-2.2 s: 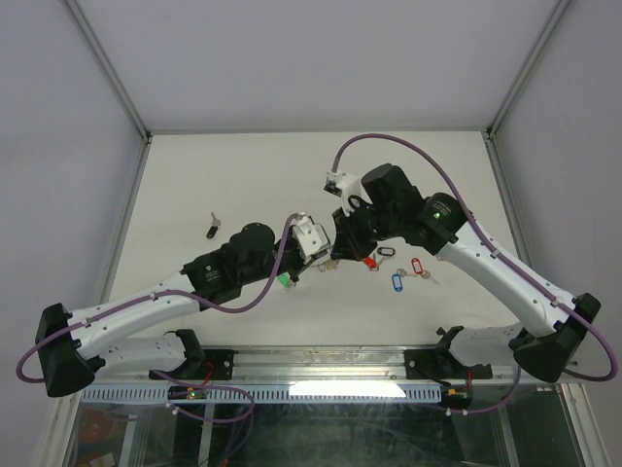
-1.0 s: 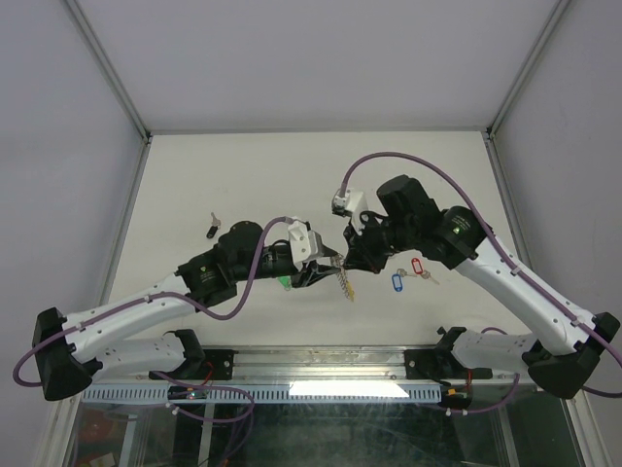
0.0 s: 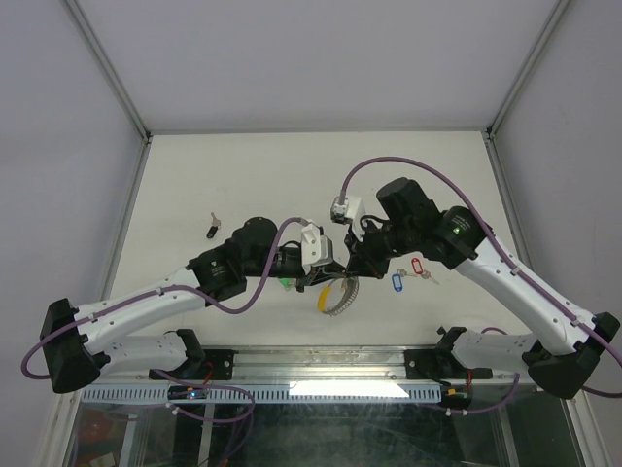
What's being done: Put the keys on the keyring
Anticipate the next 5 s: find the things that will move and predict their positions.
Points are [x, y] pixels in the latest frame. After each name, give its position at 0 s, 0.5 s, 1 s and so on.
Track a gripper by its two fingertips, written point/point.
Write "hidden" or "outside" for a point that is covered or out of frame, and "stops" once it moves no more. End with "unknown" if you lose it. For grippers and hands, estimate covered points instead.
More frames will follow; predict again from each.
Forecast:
large keyring with yellow sleeve: [337, 295] [339, 297] [340, 299] [341, 301] [340, 303] [338, 298] [339, 291] [340, 284] [336, 278] stops
robot's left gripper: [346, 272]/[346, 275] [346, 272]/[346, 278] [348, 272]/[348, 281] [346, 272]/[346, 283] [347, 277]/[347, 279] [348, 273]/[348, 275] [344, 267]/[345, 269] [341, 263]/[341, 264] [334, 257]/[334, 258] stops
robot's right gripper: [346, 273]/[346, 273] [347, 275]/[347, 275] [348, 278]/[348, 278] [348, 279]/[348, 279] [348, 281]/[348, 281] [350, 278]/[350, 278] [352, 271]/[353, 266] [354, 266]/[359, 258] [352, 248]/[358, 241] [346, 259]/[349, 252] [343, 257]/[345, 250]

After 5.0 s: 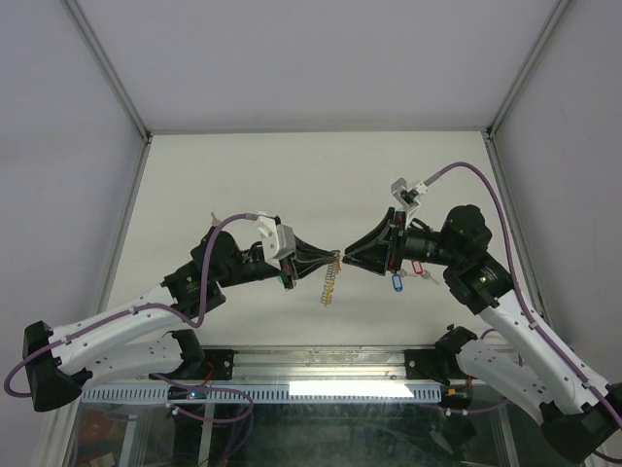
large keyring with yellow sleeve: [331, 279] [331, 278] [334, 279] [336, 282] [336, 279] [333, 276] [333, 277] [335, 279] [336, 274] [334, 267] [331, 262]
key with yellow tag: [337, 265] [336, 265] [337, 266] [339, 265] [340, 267] [339, 264] [340, 266] [337, 265] [335, 261] [332, 256] [329, 250]
robot's left gripper: [336, 255]/[336, 256] [336, 255]/[336, 257] [336, 255]/[337, 257] [337, 255]/[337, 257] [336, 255]/[337, 256] [337, 255]/[337, 256] [337, 255]/[337, 256] [337, 255]/[337, 256] [337, 249]/[337, 250] [330, 239]/[331, 240] [330, 237]/[331, 238]
robot's right gripper: [343, 257]/[345, 250] [341, 257]/[342, 254] [341, 257]/[341, 257] [342, 260]/[342, 260] [342, 257]/[342, 257] [341, 252]/[341, 252] [342, 250]/[342, 249] [346, 248]/[349, 243] [354, 248]/[365, 232] [341, 269]/[352, 253] [333, 265]/[343, 254]

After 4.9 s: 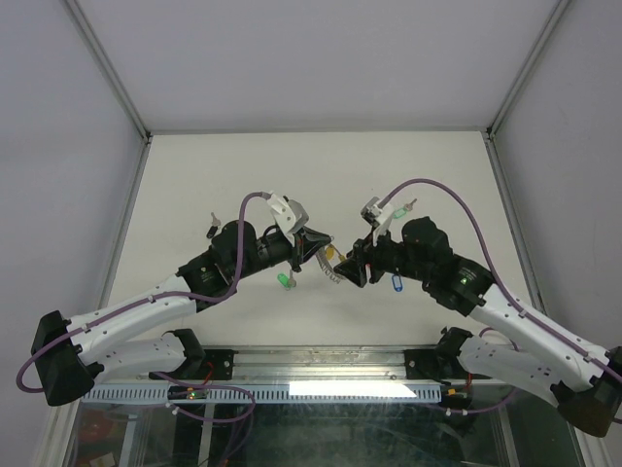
large keyring with yellow sleeve: [331, 262] [329, 255] [326, 245] [326, 235] [332, 222] [338, 203] [338, 203] [336, 203] [329, 210] [330, 230] [328, 259]
key with yellow tag: [329, 252] [331, 246] [335, 241] [339, 233] [346, 221] [354, 201] [354, 202] [352, 204] [344, 214] [344, 239] [342, 282]
robot's left gripper: [330, 237]/[331, 238] [330, 238]/[330, 239] [331, 233]/[336, 244] [315, 220]/[321, 236] [311, 213]/[320, 229] [333, 217]/[345, 239] [349, 213]/[359, 231] [355, 217]/[357, 220] [345, 225]/[348, 230] [343, 240]/[345, 246] [338, 276]/[338, 282]
robot's right gripper: [335, 268]/[346, 255] [332, 256]/[333, 255] [333, 246]/[333, 245] [341, 235]/[342, 235] [346, 220]/[346, 220] [351, 199]/[352, 199] [350, 201]/[351, 201] [351, 202]/[352, 202] [365, 219]/[377, 207] [383, 212]/[399, 201] [359, 244]/[368, 228]

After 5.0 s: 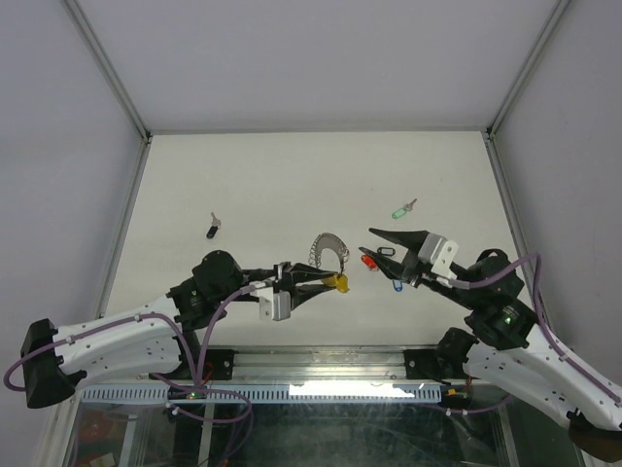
large keyring with yellow sleeve: [328, 259] [315, 244] [314, 252] [316, 253] [317, 253] [317, 253] [317, 253] [308, 237] [302, 224] stops
key with yellow tag: [342, 282] [324, 267] [318, 273] [319, 273] [321, 273] [321, 274] [323, 274] [316, 257] [309, 243] stops
robot's left gripper: [338, 276]/[338, 282] [323, 264]/[323, 271] [322, 272]/[322, 279] [322, 273]/[322, 280] [325, 273]/[324, 279] [324, 273]/[323, 279] [325, 272]/[324, 279] [317, 256]/[317, 262] [313, 243]/[313, 249] stops
robot's right gripper: [359, 245]/[367, 229] [359, 236]/[366, 224] [336, 249]/[343, 236] [319, 252]/[327, 237] [323, 248]/[333, 233] [331, 254]/[339, 241] [351, 228]/[362, 211] [345, 202]/[357, 194] [340, 201]/[341, 200] [319, 219]/[318, 217] [313, 220]/[312, 218]

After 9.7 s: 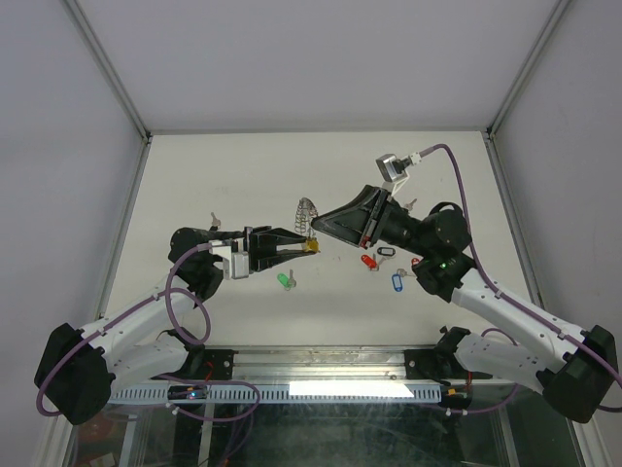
large keyring with yellow sleeve: [306, 224] [306, 224] [308, 225] [310, 227] [311, 229] [314, 232] [319, 236] [323, 254] [318, 266] [315, 263] [313, 263]
key with yellow tag: [313, 245] [313, 245] [315, 245] [317, 246] [317, 246] [315, 243] [322, 243] [326, 255] [323, 268] stops
robot's left gripper: [315, 243]/[315, 249] [315, 243]/[316, 249] [315, 243]/[315, 249] [317, 245]/[317, 251] [317, 246]/[316, 254] [310, 243]/[311, 257] [301, 235]/[304, 258] [298, 231]/[300, 248] [305, 231]/[306, 243] [311, 238]/[311, 249] [315, 239]/[315, 247]
robot's right gripper: [313, 221]/[311, 219] [312, 220]/[312, 220] [317, 221]/[317, 221] [321, 221]/[321, 221] [320, 220]/[320, 220] [322, 210]/[322, 210] [332, 205]/[332, 205] [325, 230]/[325, 230] [320, 243]/[320, 242] stops

